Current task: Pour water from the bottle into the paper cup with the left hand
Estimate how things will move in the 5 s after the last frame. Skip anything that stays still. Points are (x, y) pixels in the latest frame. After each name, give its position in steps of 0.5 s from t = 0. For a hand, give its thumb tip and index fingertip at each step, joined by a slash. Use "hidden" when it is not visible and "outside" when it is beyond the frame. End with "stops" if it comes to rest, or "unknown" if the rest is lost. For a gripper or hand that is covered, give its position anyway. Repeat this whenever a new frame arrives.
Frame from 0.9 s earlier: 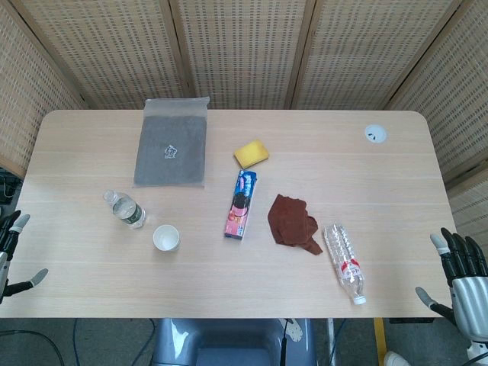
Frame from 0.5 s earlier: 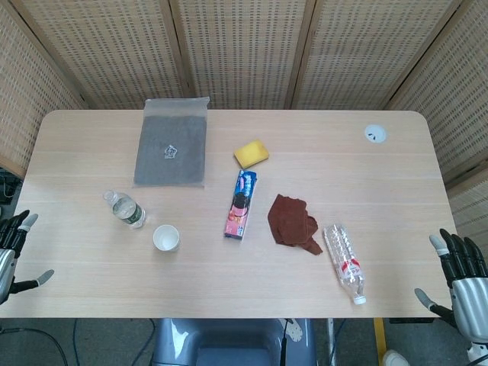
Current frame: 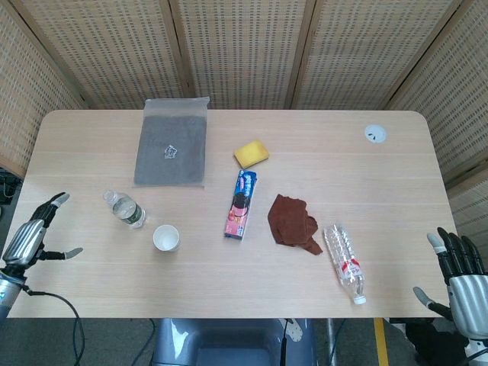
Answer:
clear water bottle with green label: (126, 210) (126, 210) (128, 210) (130, 207) (124, 201) (106, 202) (85, 213) (85, 222) (101, 221) (118, 220) (116, 217)
left robot hand: (82, 249)/(69, 194) (114, 229)/(98, 182) (136, 226)/(123, 179) (142, 221)/(138, 187) (138, 213)/(138, 192) (120, 212)/(121, 195) (92, 228)/(95, 201) (86, 236)/(94, 210) (102, 234)/(111, 209) (117, 234)/(127, 210) (116, 232)/(128, 207)

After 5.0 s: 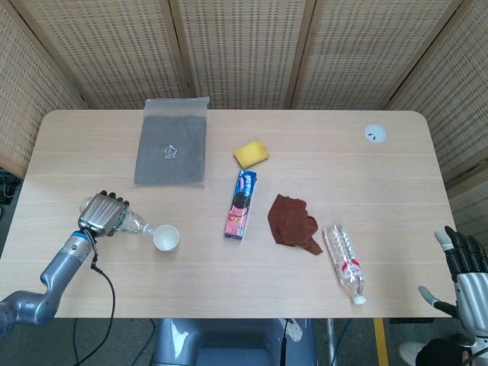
clear water bottle with green label: (116, 217) (116, 216) (115, 216) (118, 216) (122, 215) (122, 202) (125, 200) (133, 204) (141, 209) stops
left robot hand: (116, 232)/(128, 207) (115, 231)/(130, 206) (115, 230)/(129, 205) (118, 230)/(129, 206) (125, 229)/(131, 203) (135, 213)/(131, 193) (139, 212)/(138, 194) (146, 215)/(147, 196) (154, 220)/(151, 188) (149, 218)/(132, 172) (98, 223)/(73, 169)

